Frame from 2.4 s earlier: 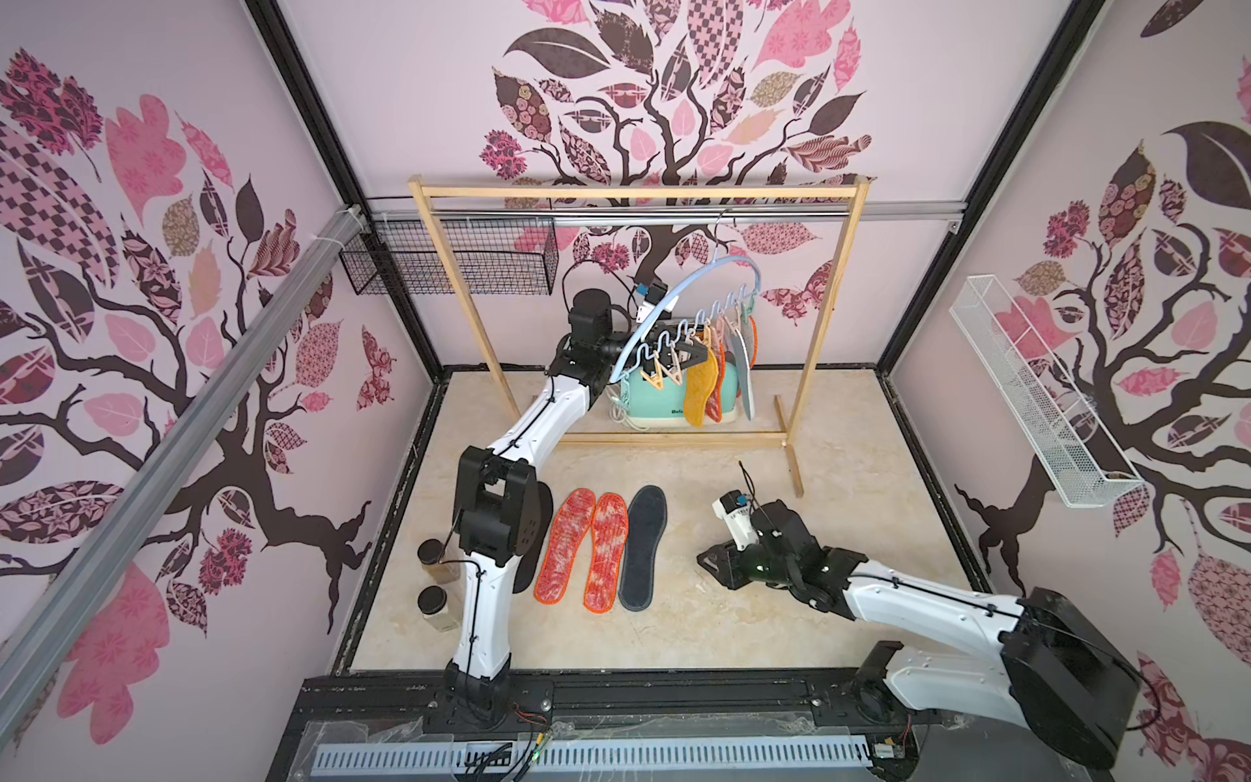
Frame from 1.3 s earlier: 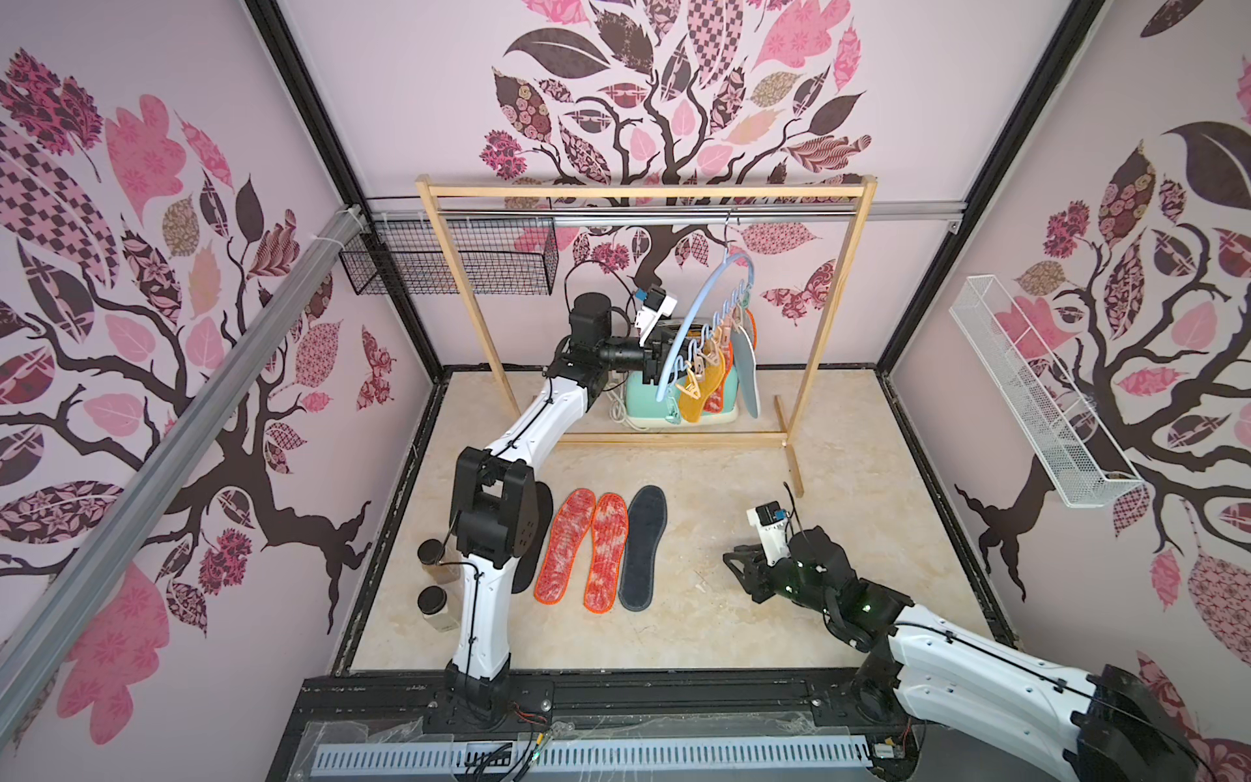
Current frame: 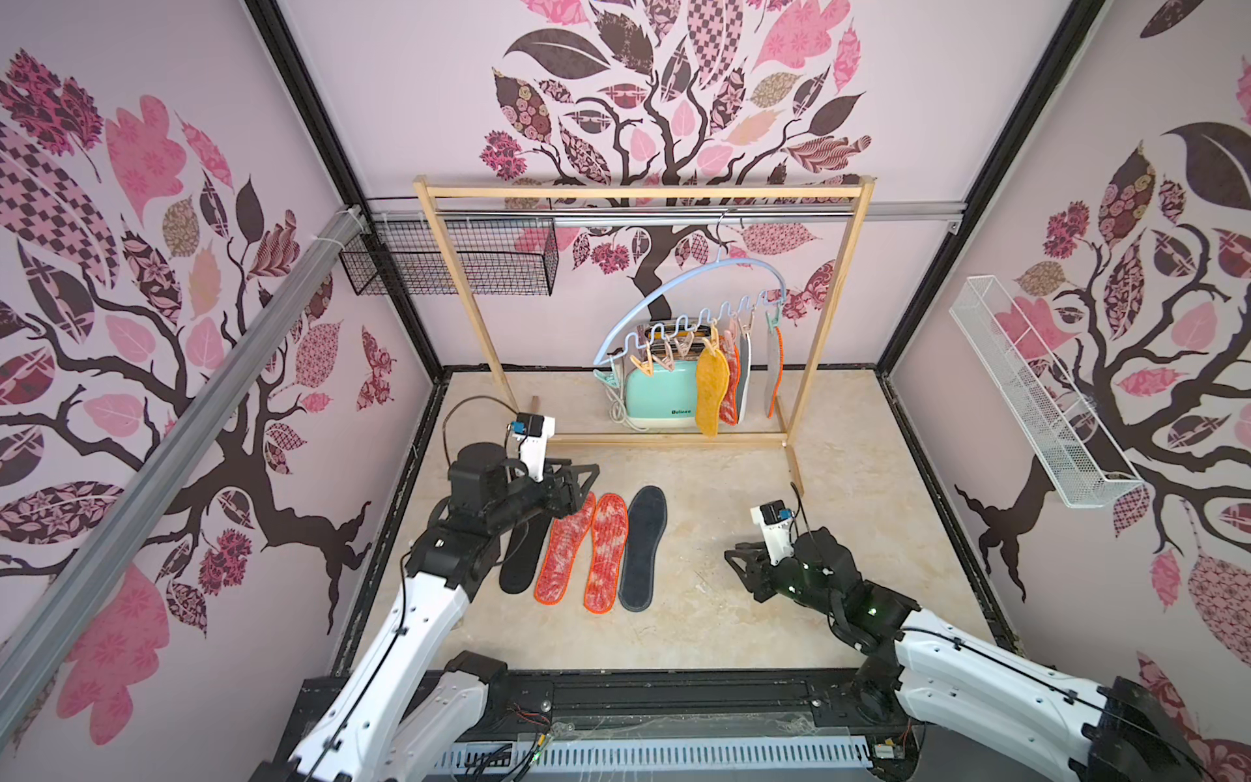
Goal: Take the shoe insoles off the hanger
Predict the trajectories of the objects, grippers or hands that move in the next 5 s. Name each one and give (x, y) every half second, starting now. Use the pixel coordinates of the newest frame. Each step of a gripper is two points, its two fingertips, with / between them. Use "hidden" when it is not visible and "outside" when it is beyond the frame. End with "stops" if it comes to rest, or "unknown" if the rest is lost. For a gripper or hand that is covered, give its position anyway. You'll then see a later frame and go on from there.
robot's left gripper: (573, 464)/(600, 471) (547, 510)/(578, 523) (548, 513)/(580, 526) stops
robot's right gripper: (725, 555)/(735, 549) (724, 555)/(736, 549) (697, 501)/(711, 496) (696, 422)/(714, 421) (693, 403)/(710, 401) (690, 385)/(706, 382) (694, 387)/(702, 384) (698, 406)/(707, 403) (703, 412)/(716, 408) (708, 410)/(723, 406) (703, 396)/(716, 392)

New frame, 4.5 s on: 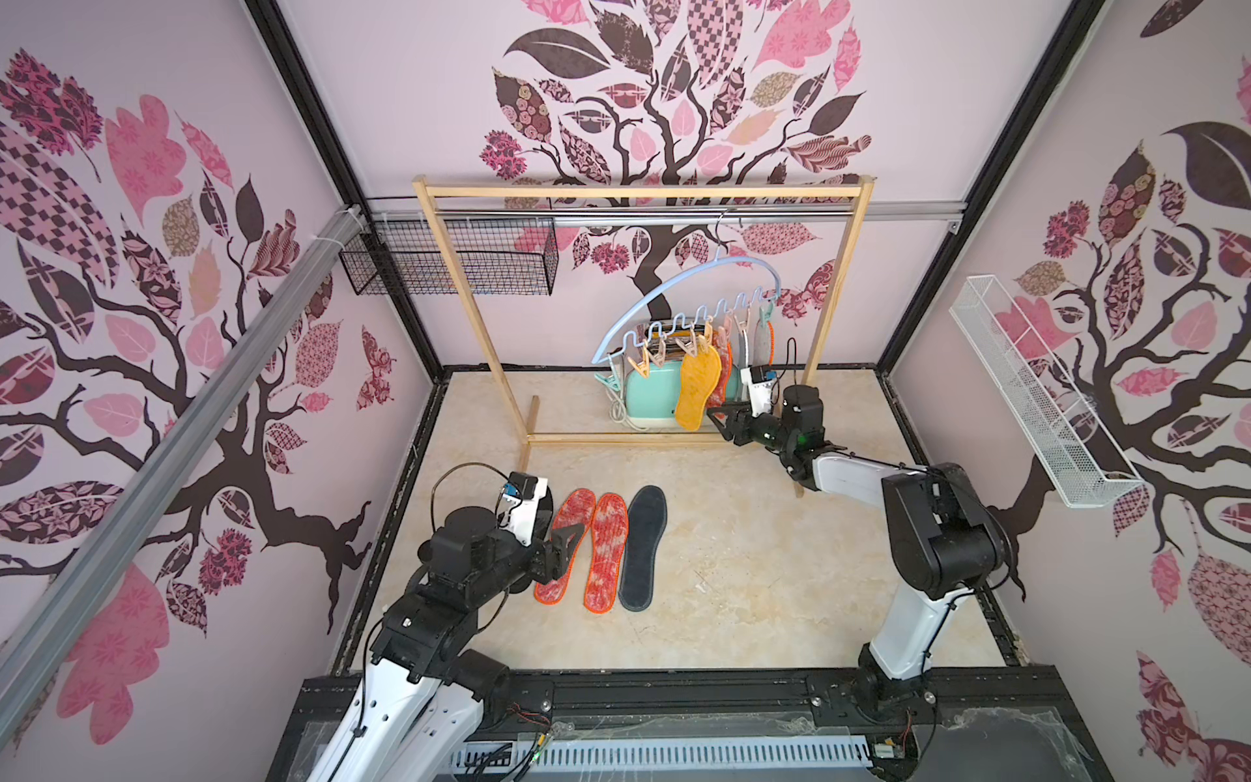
yellow insole: (696, 387) (707, 385) (699, 387) (691, 392) (691, 399) (693, 404) (694, 408) (693, 412) stops
robot's left gripper: (554, 516)/(585, 529) (555, 516)/(586, 530) (555, 516)/(586, 530) (555, 516)/(586, 529) (579, 461)/(610, 466) (574, 392)/(601, 390) (633, 346)/(645, 349) (684, 333)/(692, 342) (700, 343)/(706, 353) (702, 362)/(705, 372) (705, 358)/(708, 368)
robot's right gripper: (708, 410)/(723, 406) (703, 396)/(716, 392) (704, 380)/(709, 378) (705, 383)/(705, 383) (707, 390)/(708, 390) (708, 397)/(709, 396) stops

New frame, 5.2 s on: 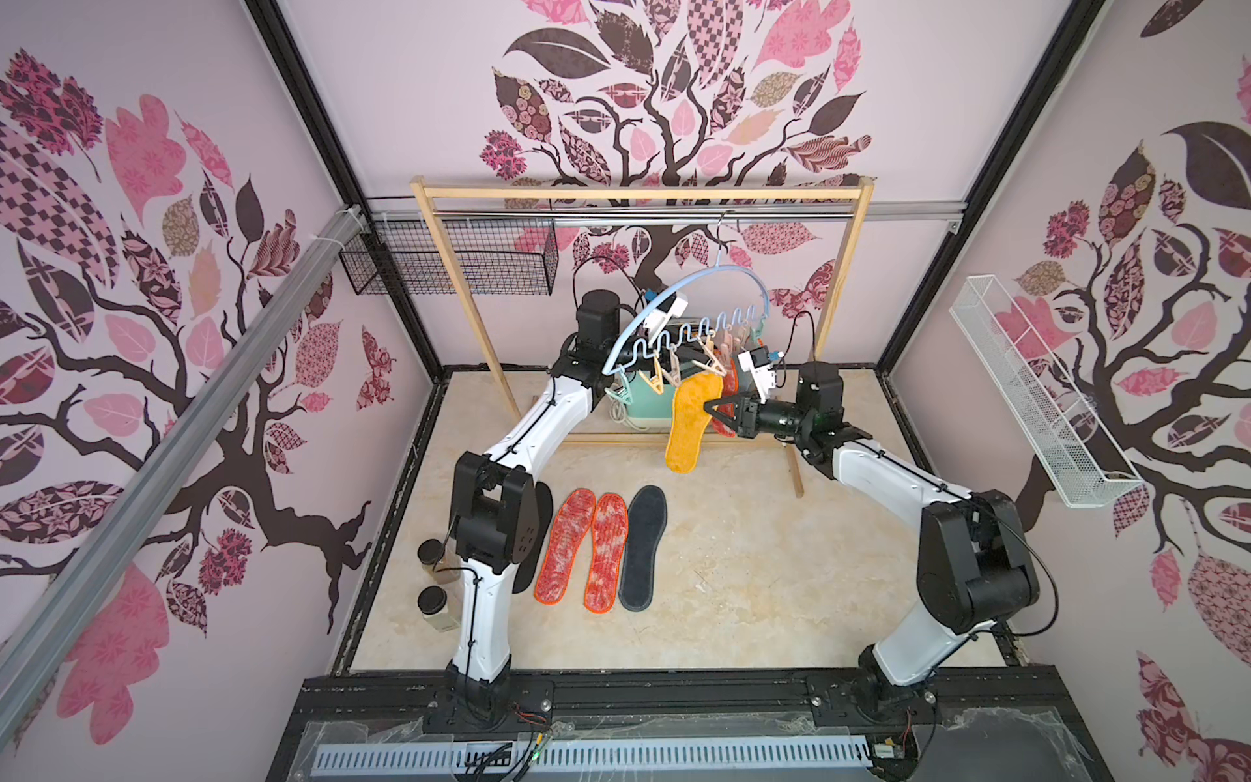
yellow insole: (690, 418) (690, 419) (690, 420) (698, 456) (709, 524) (705, 555) (692, 550) stops
red patterned insole: (725, 393) (723, 393) (721, 389) (711, 381) stops
robot's right gripper: (705, 405)/(706, 405) (705, 406)/(706, 406) (705, 406)/(706, 406) (705, 448)/(706, 448) (729, 508)/(729, 508) (709, 542)/(710, 543) (694, 531)/(695, 532) (689, 521)/(700, 528) (715, 503)/(730, 506) (749, 536)/(761, 533) (752, 541)/(763, 537)

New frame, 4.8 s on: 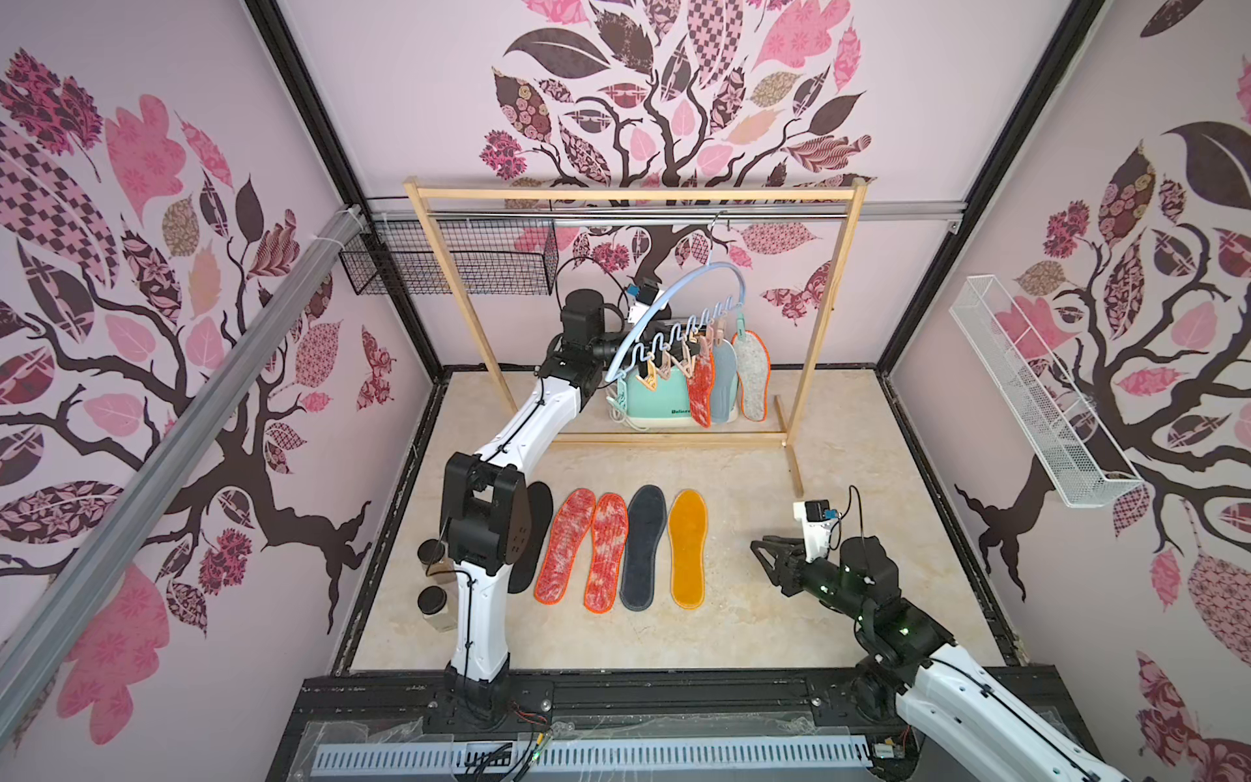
red patterned insole: (700, 383) (713, 382) (730, 383) (713, 383) stops
grey-blue insole: (723, 381) (735, 378) (749, 371) (735, 377) stops
robot's left gripper: (695, 342)/(697, 347) (693, 341)/(698, 353) (685, 355)/(695, 370) (643, 406)/(658, 416) (589, 444)/(614, 448) (540, 491)/(572, 501) (539, 511)/(572, 520) stops
robot's right gripper: (751, 545)/(762, 542) (753, 539)/(764, 536) (753, 538)/(765, 534) (755, 536)/(767, 532) (755, 537)/(767, 533) (753, 538)/(765, 535) (750, 539)/(762, 537) (744, 526)/(758, 525) (713, 435)/(731, 434) (711, 376)/(731, 375) (701, 374)/(716, 372)

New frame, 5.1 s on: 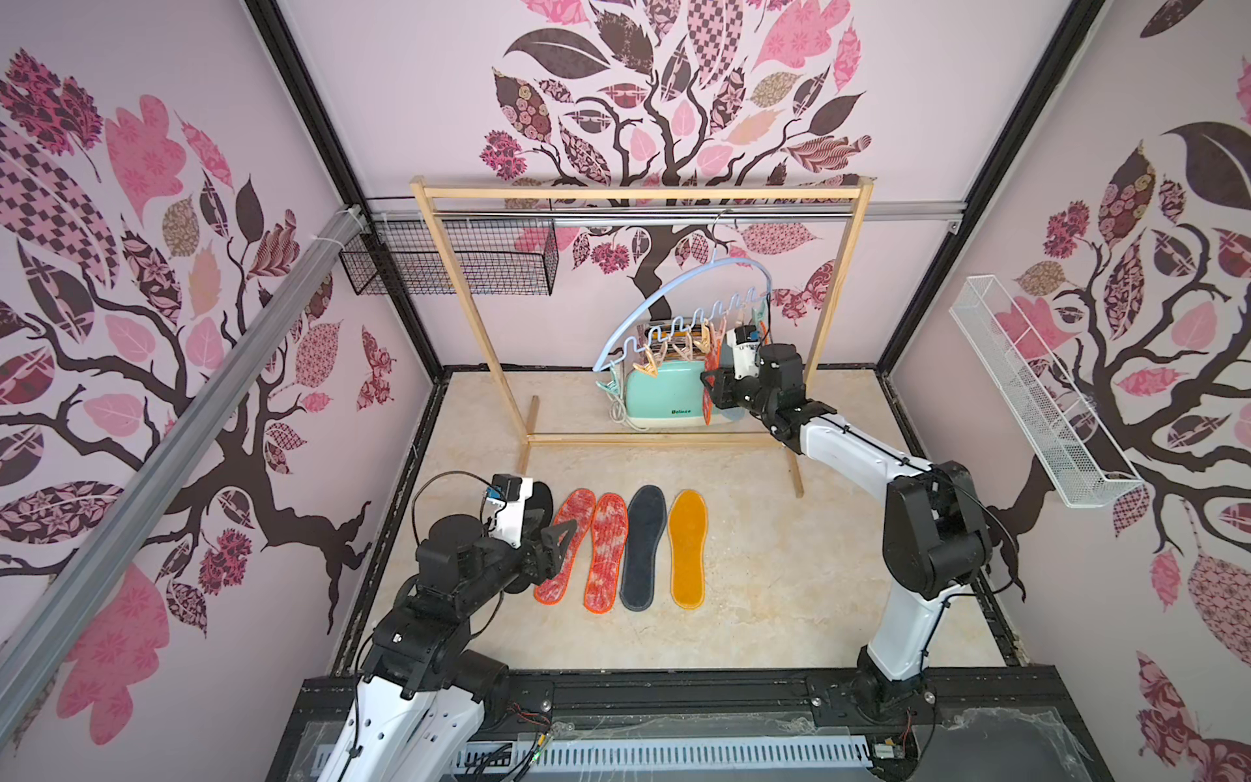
red patterned insole: (710, 379) (704, 385) (708, 391) (709, 398) (714, 402) (716, 404) stops
light blue clip hanger: (688, 319) (688, 321) (713, 321) (723, 321) (740, 325) (748, 330) stops
white orange-edged insole: (758, 364) (756, 366) (782, 364) (787, 364) (789, 362) (783, 363) stops
wooden clothes rack: (651, 317) (651, 317) (661, 317) (677, 317) (690, 317) stops
robot's left gripper: (547, 514)/(579, 526) (547, 514)/(579, 526) (553, 505)/(585, 515) (584, 408)/(612, 410) (617, 369)/(641, 372) (659, 329)/(677, 336) (701, 330)/(714, 342) (721, 345)/(729, 357) (732, 347)/(738, 356) (732, 353)/(738, 365) (738, 356)/(744, 378)
robot's right gripper: (702, 374)/(714, 373) (710, 374)/(711, 374) (714, 379)/(715, 379) (712, 385)/(712, 385) (725, 385)/(725, 385) (727, 390)/(727, 390) stops

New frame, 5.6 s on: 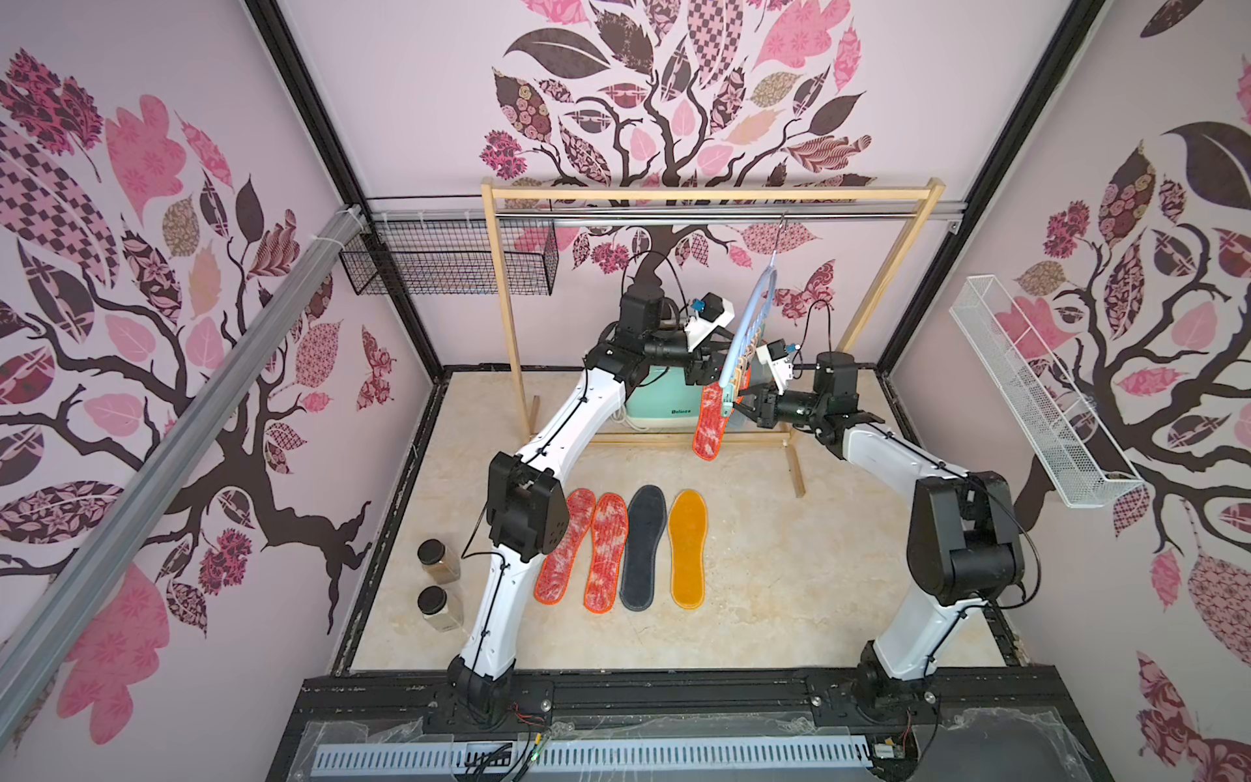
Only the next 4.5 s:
red patterned insole: (713, 414) (715, 414) (713, 415) (713, 416) (713, 416) (711, 417) (709, 420) (706, 435) (707, 456) (735, 501)
light blue clip hanger: (749, 334) (747, 334) (739, 331) (733, 327) (729, 325) (729, 325) (738, 330) (740, 334) (730, 333) (690, 324)
grey-blue insole: hidden hidden (760, 381) (761, 381) (762, 381) (761, 381) (755, 381) (750, 380) (745, 379) (728, 381)
wooden clothes rack: (694, 317) (694, 317) (694, 317) (694, 317) (694, 317) (694, 317) (694, 317) (692, 317) (686, 317) (658, 317)
robot's left gripper: (741, 341)/(746, 363) (718, 359)/(723, 377) (724, 342)/(729, 358) (740, 349)/(744, 366) (747, 344)/(749, 359) (750, 341)/(752, 356) (752, 345)/(752, 354) (751, 346)/(752, 354) (735, 337)/(737, 344) (719, 331)/(721, 338)
robot's right gripper: (723, 398)/(724, 398) (723, 399)/(723, 399) (722, 399)/(723, 398) (722, 399)/(722, 398) (722, 399)/(722, 399) (721, 400)/(721, 400) (719, 404)/(719, 404) (718, 407)/(719, 406) (711, 440)/(711, 440) (738, 485)/(739, 485)

